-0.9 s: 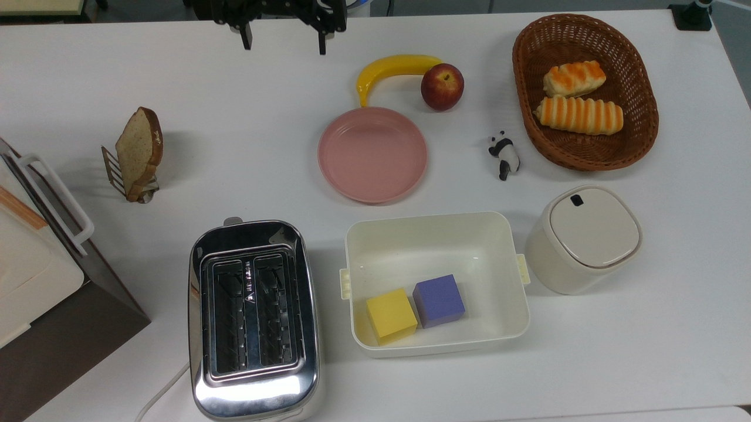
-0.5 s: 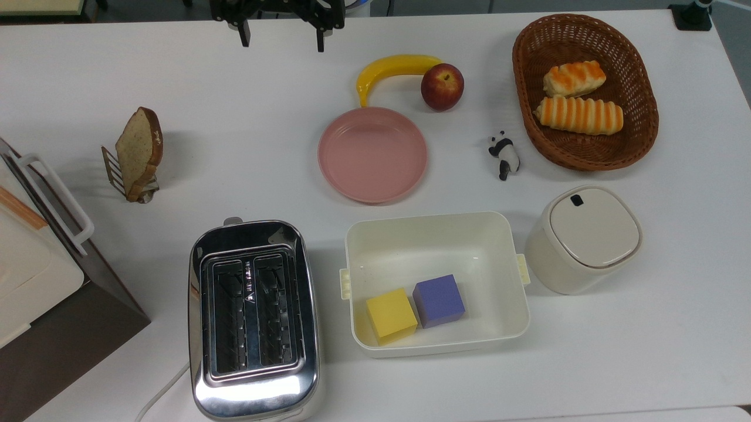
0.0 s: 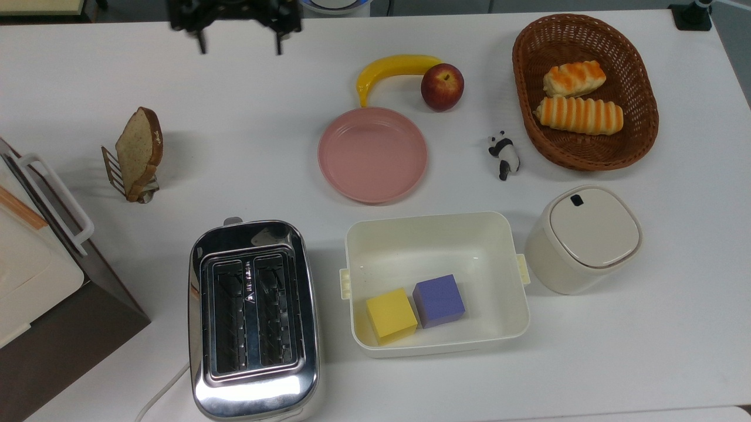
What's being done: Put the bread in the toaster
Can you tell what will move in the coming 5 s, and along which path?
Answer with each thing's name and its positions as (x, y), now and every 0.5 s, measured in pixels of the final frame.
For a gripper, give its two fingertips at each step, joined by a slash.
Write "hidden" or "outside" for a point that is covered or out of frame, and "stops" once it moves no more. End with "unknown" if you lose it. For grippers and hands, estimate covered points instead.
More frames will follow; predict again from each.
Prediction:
slice of brown bread: (140, 154) (140, 154) (140, 154) (140, 154) (140, 154) (137, 153) (119, 155) (107, 167) (123, 174) (175, 213) (248, 254)
gripper: (209, 48)/(278, 49) (152, 75)/(220, 74) (126, 97)/(186, 94) (136, 113)/(176, 109) (130, 115)/(168, 111) (141, 113)/(150, 112) (121, 110)/(124, 110) (112, 111)/(116, 112) (129, 107)/(134, 107) (196, 141)/(202, 141) (262, 185)/(267, 184)

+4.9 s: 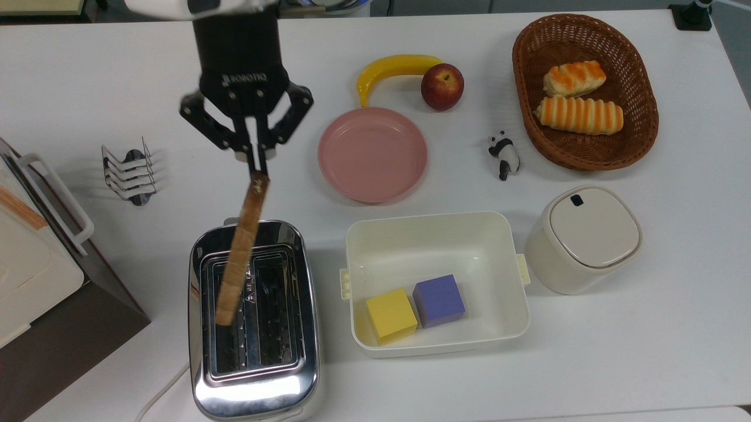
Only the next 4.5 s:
slice of brown bread: (242, 250) (276, 270) (276, 272) (280, 271) (292, 276) (298, 281) (298, 283) (294, 293) (282, 313) (280, 316)
gripper: (254, 179)/(259, 178) (286, 206)/(291, 205) (289, 212)/(294, 211) (282, 204)/(291, 203) (266, 205)/(304, 198) (264, 205)/(305, 198) (299, 233)/(339, 225) (281, 256)/(322, 250) (241, 254)/(283, 251) (243, 242)/(292, 240)

